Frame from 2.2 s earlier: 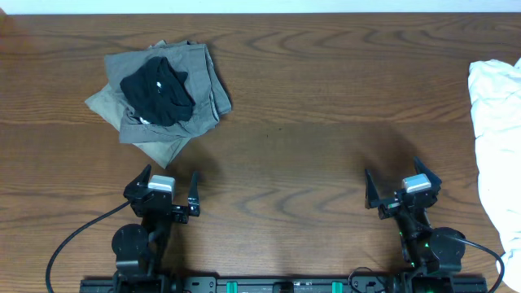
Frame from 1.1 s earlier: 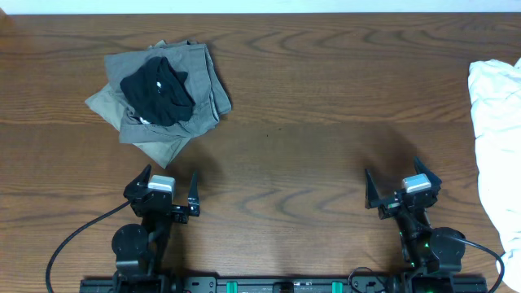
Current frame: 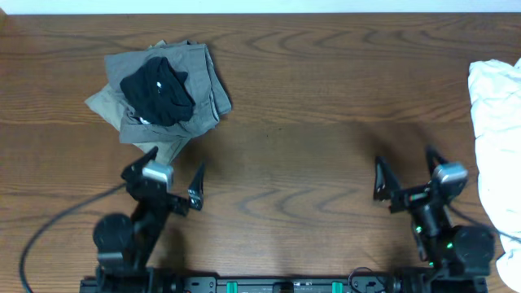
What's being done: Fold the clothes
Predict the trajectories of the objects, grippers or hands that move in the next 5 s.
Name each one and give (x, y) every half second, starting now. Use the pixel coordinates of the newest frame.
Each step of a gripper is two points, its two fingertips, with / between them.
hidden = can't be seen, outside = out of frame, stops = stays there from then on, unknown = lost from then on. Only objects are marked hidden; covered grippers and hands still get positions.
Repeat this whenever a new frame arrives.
white t-shirt: (500, 148) (500, 148) (500, 148) (500, 148) (500, 148) (497, 144) (470, 127) (377, 128) (338, 125) (334, 125) (332, 124)
robot's left gripper: (160, 149)/(204, 163) (163, 118)/(203, 125) (166, 116)/(205, 120) (164, 115)/(203, 119) (166, 112)/(200, 116) (167, 113)/(199, 115) (167, 114)/(199, 116) (165, 117)/(198, 119) (180, 118)/(212, 123) (181, 113)/(214, 119) (181, 109)/(214, 115)
robot's right gripper: (378, 156)/(423, 147) (368, 108)/(408, 108) (393, 82)/(432, 91) (471, 67)/(501, 84) (468, 89)/(489, 101) (481, 92)/(481, 92) (433, 41)/(433, 41) (280, 89)/(289, 84) (351, 78)/(381, 78) (432, 122)/(457, 140) (450, 133)/(460, 143)

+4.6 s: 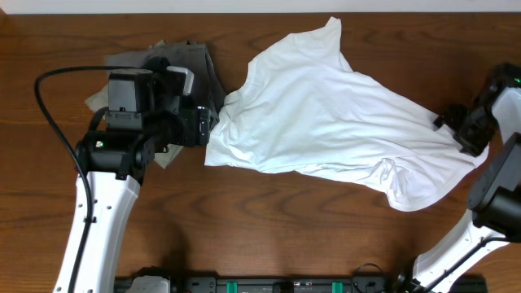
white t-shirt: (334, 125) (332, 124) (342, 113) (352, 102) (354, 100) (359, 101) (364, 102) (368, 106) (372, 110) stops
robot's left gripper: (181, 111)/(214, 117) (181, 109)/(214, 115) (181, 101)/(214, 108) (181, 102)/(214, 108) (181, 105)/(214, 111) (185, 117)/(217, 123) (224, 135)/(252, 144) (236, 147)/(263, 157) (262, 159)/(287, 171) (265, 152)/(287, 162) (270, 144)/(281, 146)
robot's right gripper: (436, 130)/(461, 150) (455, 135)/(458, 139) (484, 63)/(484, 63) (461, 77)/(476, 95) (445, 113)/(462, 131) (452, 119)/(452, 119) (510, 123)/(510, 123) outside (477, 138)/(492, 155) (458, 133)/(473, 149) (458, 132)/(472, 148)

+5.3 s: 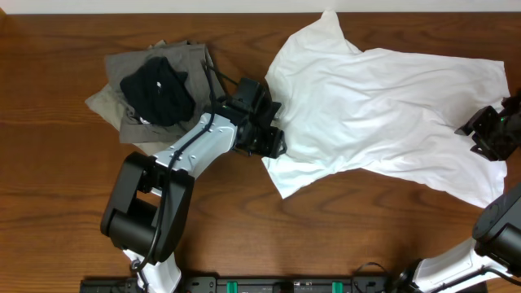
white t-shirt: (374, 112) (363, 117) (354, 121) (356, 122) (356, 122) (356, 122) (356, 122) (360, 121) (364, 120) stops
robot's left gripper: (274, 146)/(286, 150) (262, 150)/(263, 151) (219, 131)/(220, 131) (220, 133)/(221, 133) (209, 149)/(224, 149) (229, 178)/(248, 183) (241, 178)/(242, 178) (251, 140)/(251, 140) (247, 130)/(248, 130) (236, 119)/(237, 120) (236, 118)/(237, 119)
robot's right gripper: (458, 132)/(472, 147) (458, 133)/(471, 148) (445, 163)/(449, 169) (473, 163)/(473, 163) (466, 127)/(471, 134) (467, 116)/(474, 125) (461, 120)/(468, 130) (432, 169)/(439, 179) (411, 200)/(421, 213) (405, 208)/(417, 221) (402, 218)/(410, 229)

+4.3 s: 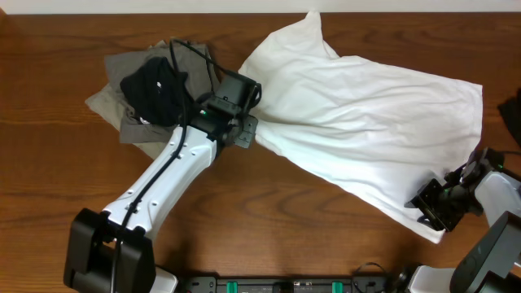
white t-shirt: (365, 120) (364, 118) (363, 117) (360, 113) (356, 106) (355, 105) (355, 107) (354, 109) (354, 110) (355, 107) (355, 105)
robot's left gripper: (237, 123)/(238, 124) (236, 118)/(237, 119) (236, 118)/(237, 119) (236, 117)/(239, 118) (249, 103)/(255, 105) (246, 132)/(267, 143) (252, 145)/(273, 158) (255, 163)/(256, 163) (244, 173)/(245, 173) (259, 122)/(260, 122) (271, 89)/(273, 90)
robot's right gripper: (406, 206)/(417, 218) (399, 216)/(410, 229) (409, 221)/(409, 221) (434, 175)/(434, 175) (453, 153)/(453, 153) (458, 150)/(458, 150) (458, 150)/(458, 150) (460, 152)/(460, 152) (462, 168)/(462, 168) (470, 153)/(470, 153) (470, 153)/(470, 153)

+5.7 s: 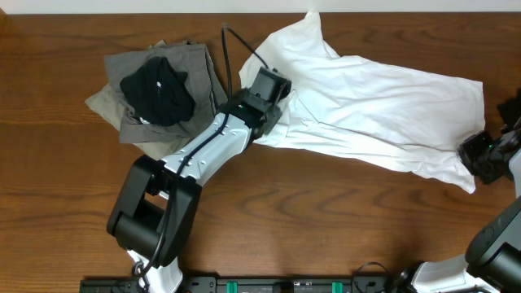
white t-shirt: (355, 106) (355, 106) (355, 106) (355, 106) (355, 106) (355, 106) (358, 107) (363, 109) (370, 113) stops
robot's left gripper: (252, 104)/(265, 113) (260, 125)/(274, 137) (273, 133)/(274, 134) (270, 87)/(270, 87) (240, 81)/(255, 92) (241, 113)/(254, 120) (237, 120)/(238, 121) (229, 119)/(230, 120) (240, 127)/(256, 132) (255, 102)/(275, 109) (265, 57)/(289, 66)
robot's right gripper: (459, 153)/(464, 160) (455, 147)/(467, 167) (455, 147)/(467, 167) (455, 148)/(467, 167) (453, 151)/(465, 170) (449, 165)/(464, 186) (459, 179)/(461, 181) (506, 160)/(506, 160) (497, 151)/(509, 167) (469, 118)/(481, 131) (453, 111)/(468, 126)

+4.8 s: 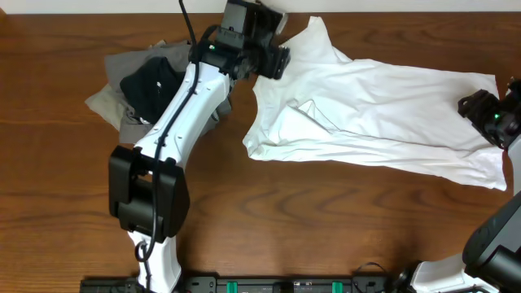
white t-shirt: (370, 113) (370, 113) (370, 113) (361, 122) (347, 136) (344, 138) stops
robot's left gripper: (265, 47)/(289, 58) (262, 107)/(281, 114) (259, 152)/(273, 160) (248, 165)/(249, 165) (231, 187)/(232, 188) (233, 147)/(265, 157) (260, 59)/(290, 70) (251, 66)/(274, 72) (260, 88)/(260, 88) (254, 96)/(255, 96) (265, 96)/(265, 97)
robot's right gripper: (461, 101)/(479, 118) (453, 140)/(468, 157) (463, 157)/(479, 182) (466, 184)/(468, 187) (508, 186)/(512, 194) (474, 125)/(489, 143) (450, 132)/(464, 147) (441, 132)/(456, 146) (452, 118)/(464, 128) (449, 104)/(465, 116) (452, 89)/(467, 99)

